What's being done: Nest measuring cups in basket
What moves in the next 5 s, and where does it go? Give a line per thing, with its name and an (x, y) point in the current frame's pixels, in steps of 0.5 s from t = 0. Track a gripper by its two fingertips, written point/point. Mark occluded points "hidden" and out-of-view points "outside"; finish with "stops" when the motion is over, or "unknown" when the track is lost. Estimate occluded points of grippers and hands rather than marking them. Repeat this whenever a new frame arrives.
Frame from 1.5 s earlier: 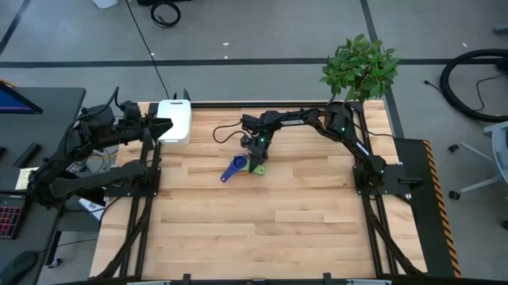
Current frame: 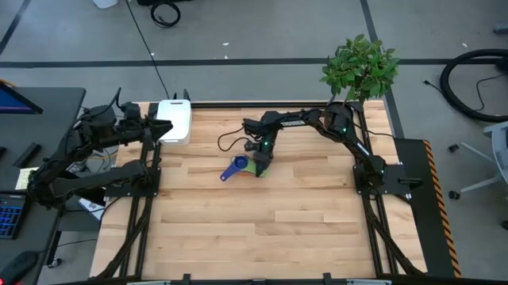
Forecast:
robot's left gripper: (172, 121)/(175, 125) (173, 126)/(176, 129) (180, 134)/(183, 137) (201, 151)/(206, 155) (215, 162)/(220, 166) (224, 171)/(229, 175) (236, 177)/(240, 181) (237, 176)/(242, 180) (234, 178)/(238, 182) (248, 188)/(252, 191) (231, 188)/(236, 190)
robot's right gripper: (258, 177)/(261, 176) (269, 172)/(273, 169) (273, 146)/(278, 140) (277, 156)/(282, 150) (273, 161)/(278, 155) (267, 162)/(271, 155) (261, 177)/(265, 172) (251, 182)/(252, 177) (249, 178)/(250, 173) (260, 170)/(256, 167) (269, 172)/(263, 171)

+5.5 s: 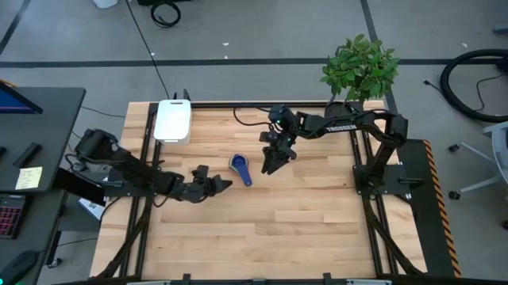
blue measuring cup: (241, 169) (241, 169) (241, 169) (241, 169) (242, 169) (244, 168) (247, 167) (249, 167) (251, 167) (257, 168) (276, 169)
green measuring cup: (241, 169) (241, 169) (241, 169) (241, 169) (242, 169) (244, 168) (246, 167) (249, 167) (250, 167) (253, 167) (260, 168)
yellow measuring cup: (240, 169) (240, 169) (240, 169) (240, 169) (241, 169) (243, 168) (246, 167) (249, 167) (250, 167) (253, 167) (259, 168)
orange measuring cup: (240, 168) (240, 168) (240, 168) (240, 168) (241, 168) (243, 167) (246, 167) (248, 166) (250, 166) (252, 166) (255, 165)
robot's left gripper: (231, 183)/(234, 182) (239, 182)/(242, 181) (242, 191)/(242, 191) (239, 187)/(242, 187) (238, 182)/(243, 180) (241, 177)/(245, 175) (250, 178)/(255, 176) (262, 178)/(267, 176) (260, 174)/(266, 172) stops
robot's right gripper: (268, 174)/(263, 173) (268, 174)/(262, 173) (268, 174)/(262, 173) (268, 174)/(262, 173) (267, 174)/(262, 173) (267, 174)/(262, 173) (267, 174)/(261, 173) (266, 175)/(261, 173) (262, 173)/(262, 169) (263, 181)/(264, 178) (261, 182)/(261, 180)

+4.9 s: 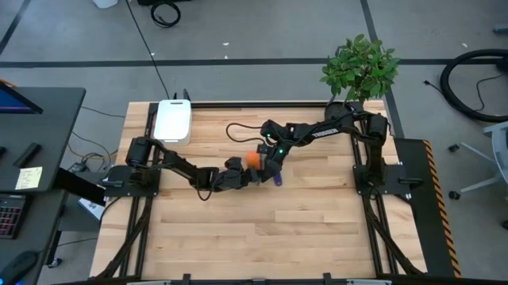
green measuring cup: (260, 168) (260, 168) (260, 168) (260, 168) (260, 168) (261, 167) (261, 167) (254, 176) (255, 181) stops
yellow measuring cup: (259, 168) (259, 168) (259, 168) (259, 168) (259, 168) (259, 167) (260, 167) (253, 176) stops
orange measuring cup: (255, 165) (255, 165) (255, 166) (256, 166) (256, 166) (256, 166) (256, 166) (253, 175) stops
robot's left gripper: (260, 173)/(265, 171) (260, 173)/(265, 172) (260, 173)/(266, 172) (262, 182)/(268, 182) (251, 175)/(256, 175) (248, 164)/(254, 164) stops
robot's right gripper: (261, 183)/(261, 180) (260, 181)/(260, 178) (259, 175)/(259, 174) (265, 160)/(263, 159) (269, 157)/(269, 154) (266, 163)/(267, 160) (256, 165)/(256, 164) (254, 170)/(254, 169) (254, 170)/(253, 169) (260, 160)/(257, 160) (266, 147)/(265, 150)

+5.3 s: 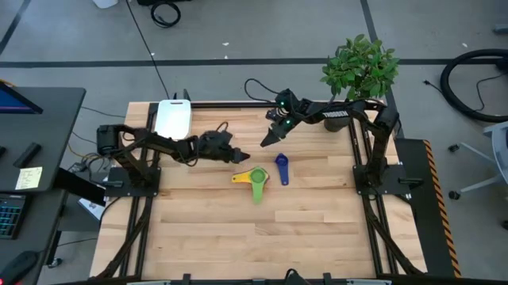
robot's left gripper: (246, 156)/(251, 157) (244, 143)/(247, 146) (242, 137)/(244, 139) stops
robot's right gripper: (261, 145)/(262, 146) (253, 138)/(259, 140) (279, 138)/(288, 134) (274, 138)/(281, 135) (255, 118)/(261, 117) (256, 131)/(261, 128) (281, 152)/(286, 147) (285, 158)/(290, 153) (283, 158)/(288, 152) (284, 159)/(289, 153) (283, 167)/(287, 160)

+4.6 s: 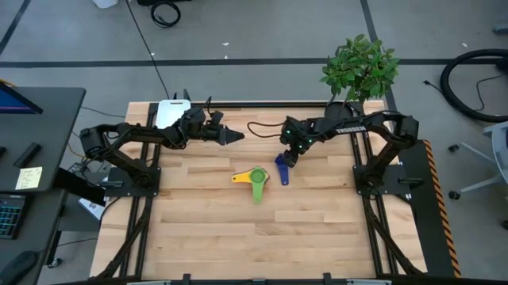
blue measuring cup: (283, 169) (280, 172) (277, 175) (280, 173) (289, 164) (273, 173) (257, 183) stops
robot's right gripper: (284, 160)/(289, 154) (283, 168)/(286, 161) (280, 167)/(280, 166) (284, 166)/(285, 165) (293, 158)/(294, 157) (272, 156)/(273, 155) (257, 172)/(258, 171) stops

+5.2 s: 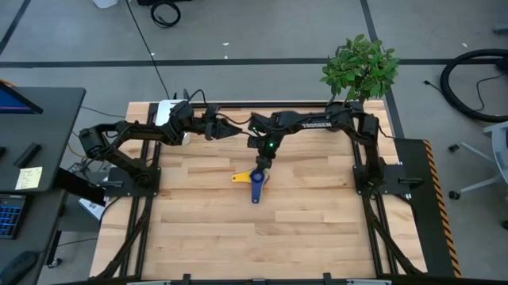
blue measuring cup: (257, 184) (255, 183) (255, 183) (255, 183) (254, 183) (252, 184) (248, 182) stops
robot's left gripper: (242, 130)/(240, 132) (239, 129)/(236, 131) (233, 146)/(230, 149) (232, 154)/(234, 160) (233, 159)/(236, 165) (240, 169)/(241, 176) (242, 180)/(243, 187) (242, 179)/(243, 186) (234, 178)/(236, 183) (230, 184)/(231, 186) (230, 186)/(232, 188)
robot's right gripper: (256, 174)/(257, 171) (259, 169)/(260, 167) (272, 181)/(273, 178) (263, 190)/(265, 186) (268, 201)/(269, 198) (259, 197)/(260, 194) (252, 194)/(253, 191) (254, 195)/(254, 192) (266, 202)/(266, 200) (273, 205)/(273, 203) (273, 205)/(273, 203)

